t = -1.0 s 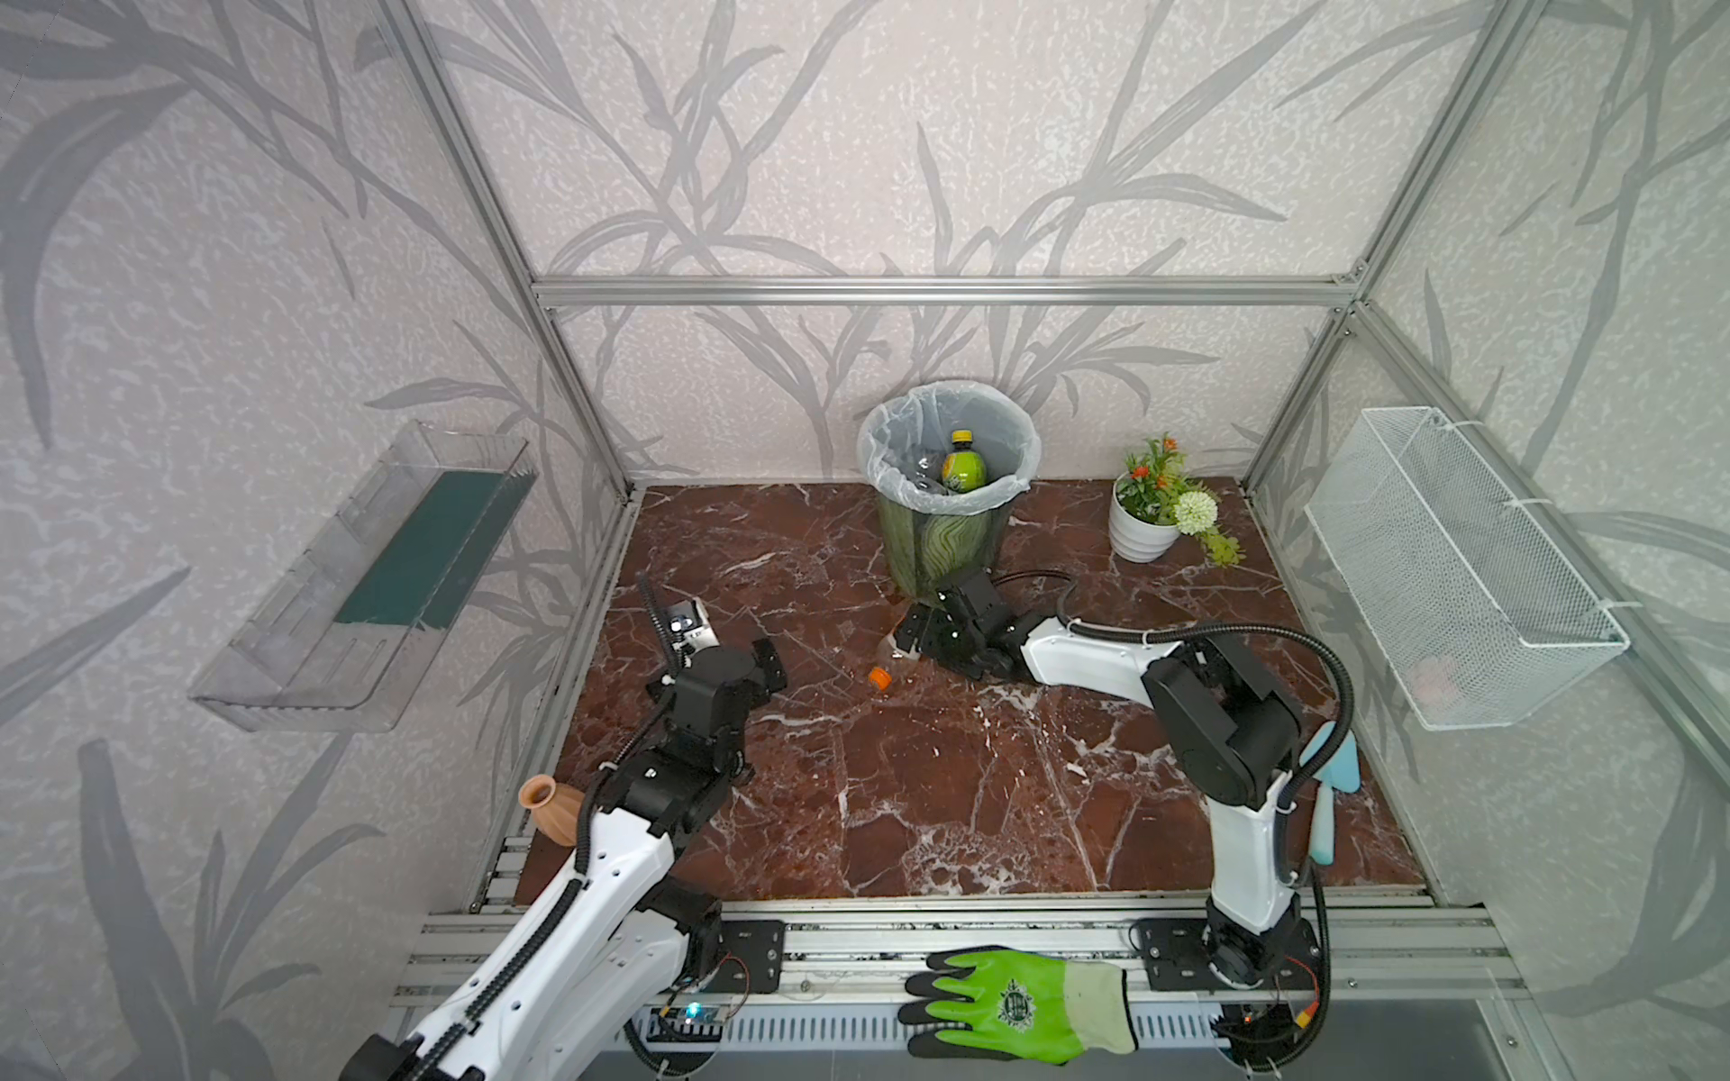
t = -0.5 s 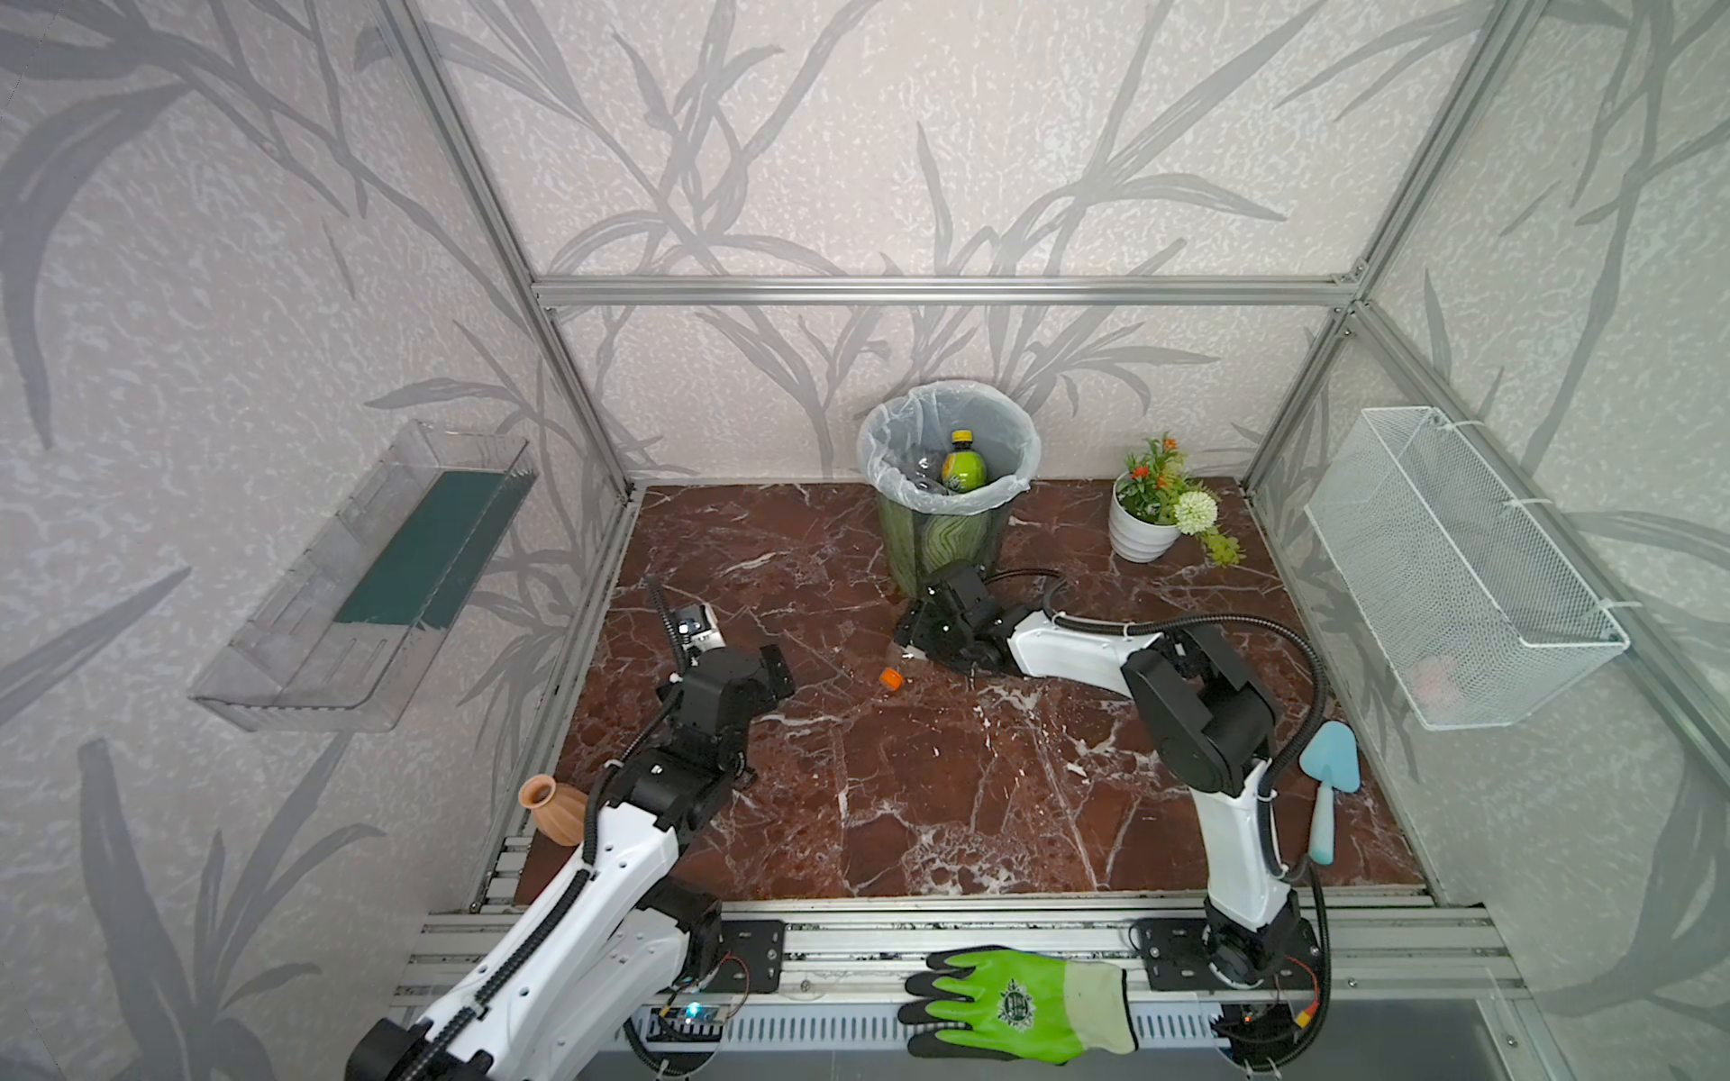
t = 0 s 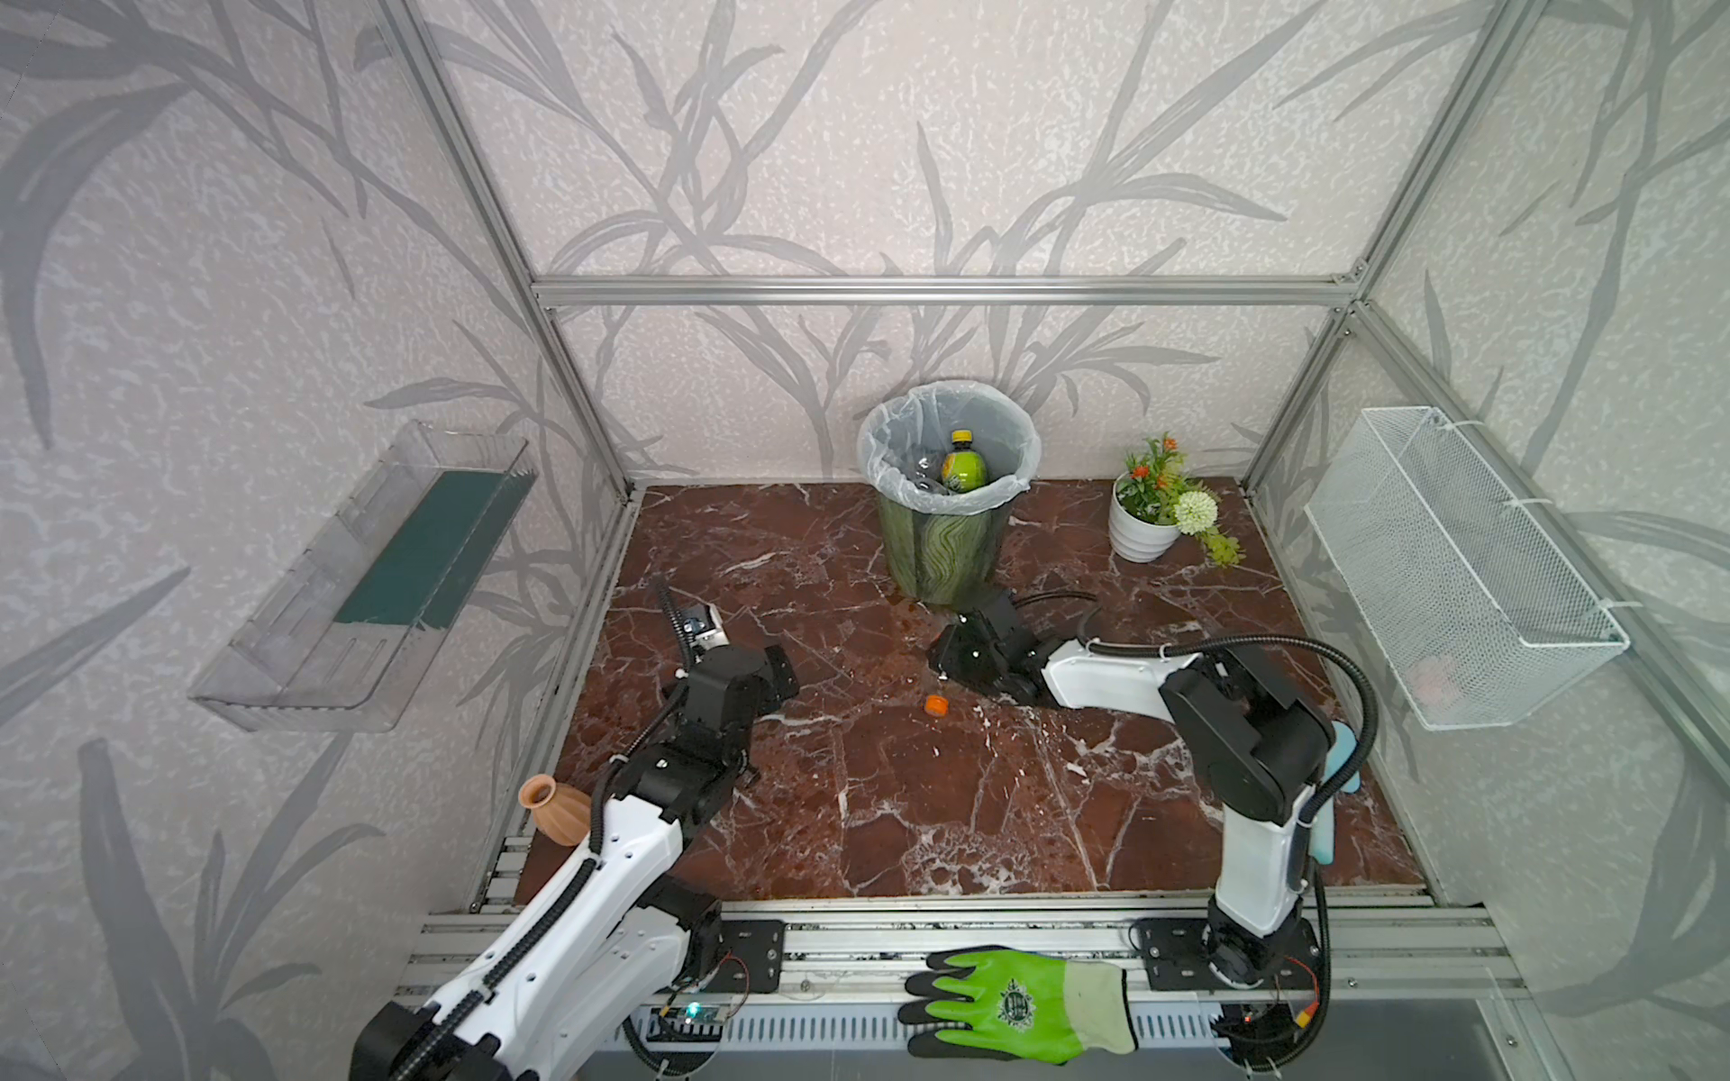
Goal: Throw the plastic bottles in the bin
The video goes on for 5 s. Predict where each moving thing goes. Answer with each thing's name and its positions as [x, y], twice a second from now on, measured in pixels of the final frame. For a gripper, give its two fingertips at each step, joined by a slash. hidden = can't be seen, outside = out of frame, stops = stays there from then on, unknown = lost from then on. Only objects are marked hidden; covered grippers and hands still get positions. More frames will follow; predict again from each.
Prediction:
clear bottle with orange cap and label: [962, 659] [1021, 563] [1062, 415] [932, 415] [940, 435] [948, 454] [954, 470] stops
left gripper: [776, 649]/[795, 692] [784, 650]/[801, 692] [797, 652]/[815, 693] [804, 642]/[820, 686] [796, 639]/[812, 681] [788, 635]/[804, 677] [777, 633]/[793, 673] [756, 634]/[769, 674] [735, 635]/[746, 676] [752, 630]/[760, 670] [754, 630]/[762, 670]
right gripper: [935, 654]/[970, 676] [1002, 575]/[1039, 582] [1034, 424]/[1082, 445] [934, 460]/[957, 457] [994, 530]/[1009, 542] [1055, 600]/[1061, 627] [1103, 655]/[1103, 693] [1101, 648]/[1101, 686] stops

